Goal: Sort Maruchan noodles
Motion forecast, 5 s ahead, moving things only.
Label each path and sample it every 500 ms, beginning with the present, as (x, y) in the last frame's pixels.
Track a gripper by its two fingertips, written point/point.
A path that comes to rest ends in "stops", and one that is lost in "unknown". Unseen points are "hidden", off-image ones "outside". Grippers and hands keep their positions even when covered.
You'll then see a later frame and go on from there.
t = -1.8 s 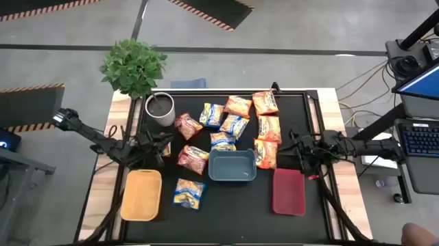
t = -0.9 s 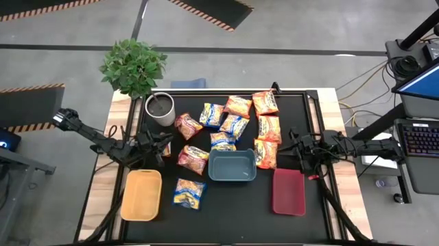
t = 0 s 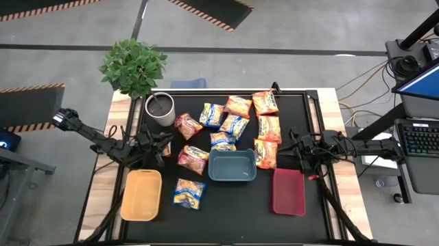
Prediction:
left gripper: (162, 165)/(173, 136) (162, 165)/(173, 136) (162, 165)/(173, 136) (162, 165)/(173, 136) (162, 165)/(173, 136) (162, 165)/(173, 136) (160, 161)/(171, 134) (157, 154)/(168, 131) (154, 154)/(167, 128) (156, 162)/(174, 133) (175, 161)/(190, 134)
right gripper: (278, 152)/(291, 130) (278, 152)/(291, 130) (278, 152)/(291, 130) (278, 152)/(291, 130) (278, 152)/(291, 130) (278, 152)/(291, 130) (278, 150)/(292, 129) (279, 148)/(293, 127) (299, 120)/(311, 111) (287, 106)/(307, 96) (273, 114)/(285, 104)

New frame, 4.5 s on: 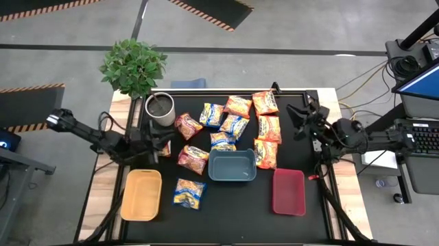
left gripper: (156, 162)/(174, 133) (175, 161)/(190, 134) (195, 160)/(207, 134) (215, 159)/(223, 135) (216, 152)/(223, 130) (217, 146)/(224, 126) (217, 143)/(224, 124) (217, 142)/(224, 125) (216, 142)/(223, 125) stops
right gripper: (287, 106)/(307, 96) (273, 114)/(285, 104) (260, 123)/(263, 111) (246, 131)/(241, 119) stops

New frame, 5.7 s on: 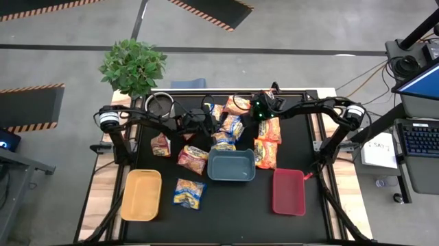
blue noodle packet: (233, 126) (233, 126) (233, 126) (231, 126) (231, 125) (231, 126) (230, 125) (230, 124) (228, 120) (232, 129) (235, 137)
left gripper: (213, 143)/(222, 126) (215, 145)/(224, 128) (214, 145)/(222, 128) (215, 145)/(222, 129) (215, 146)/(222, 129) (215, 146)/(222, 129) (215, 146)/(222, 129) (215, 144)/(226, 133) (206, 141)/(222, 129) (202, 150)/(219, 133) (197, 158)/(216, 137)
right gripper: (245, 128)/(241, 117) (245, 128)/(241, 117) (245, 128)/(241, 117) (242, 127)/(238, 116) (237, 126)/(232, 119) (237, 127)/(232, 121) (237, 127)/(233, 121) (238, 126)/(233, 119) (237, 119)/(233, 113) (239, 127)/(235, 122) (240, 135)/(236, 131)

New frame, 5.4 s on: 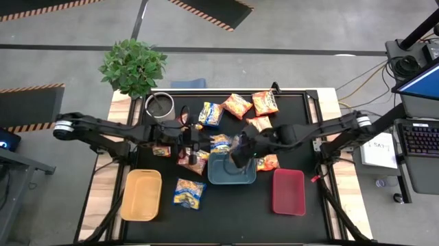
blue noodle packet: (238, 144) (243, 150) (243, 154) (242, 158) (237, 163) stops
left gripper: (193, 164)/(214, 140) (193, 179)/(215, 158) (191, 183)/(214, 161) (191, 184)/(214, 162) (190, 185)/(214, 164) (189, 185)/(214, 165) (187, 192)/(213, 172) (187, 198)/(210, 174) (193, 203)/(215, 179) (198, 207)/(220, 182) (202, 207)/(222, 183)
right gripper: (241, 141)/(237, 139) (245, 146)/(241, 145) (244, 151)/(240, 151) (245, 153)/(239, 155) (249, 152)/(236, 158) (252, 152)/(235, 159) (255, 152)/(239, 158) (255, 152)/(239, 158) (257, 149)/(243, 155) (258, 147)/(246, 153) (257, 146)/(245, 152)

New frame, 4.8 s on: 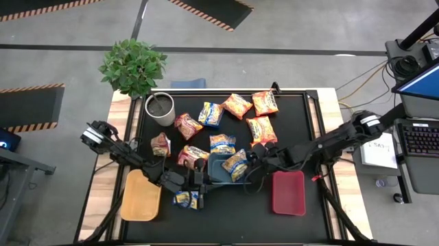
left gripper: (201, 208)/(222, 184) (203, 205)/(223, 181) (204, 202)/(223, 178) (206, 198)/(223, 174) (206, 183)/(220, 163) (204, 161)/(213, 147) (202, 139)/(206, 131) (197, 138)/(205, 129) stops
right gripper: (258, 146)/(246, 152) (256, 145)/(244, 152) (254, 143)/(243, 152) (256, 146)/(244, 154) (257, 147)/(246, 149) (256, 145)/(247, 138) (254, 143)/(249, 128) (259, 139)/(251, 122) (261, 137)/(252, 118) stops

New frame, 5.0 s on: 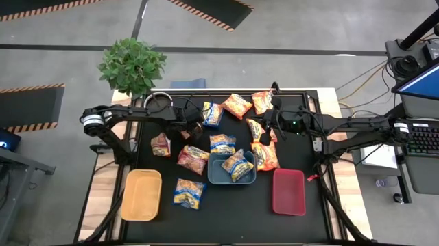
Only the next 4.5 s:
pink noodle packet: (189, 125) (195, 133) (197, 135) (197, 135) (197, 135) (197, 135) (197, 135) (199, 136) (204, 139) (207, 141)
left gripper: (193, 138)/(202, 130) (198, 144)/(207, 138) (199, 141)/(207, 136) (198, 136)/(206, 131) (198, 135)/(206, 130) (198, 136)/(206, 131) (198, 138)/(207, 133) (197, 142)/(207, 134) (184, 153)/(198, 137) (174, 164)/(192, 140)

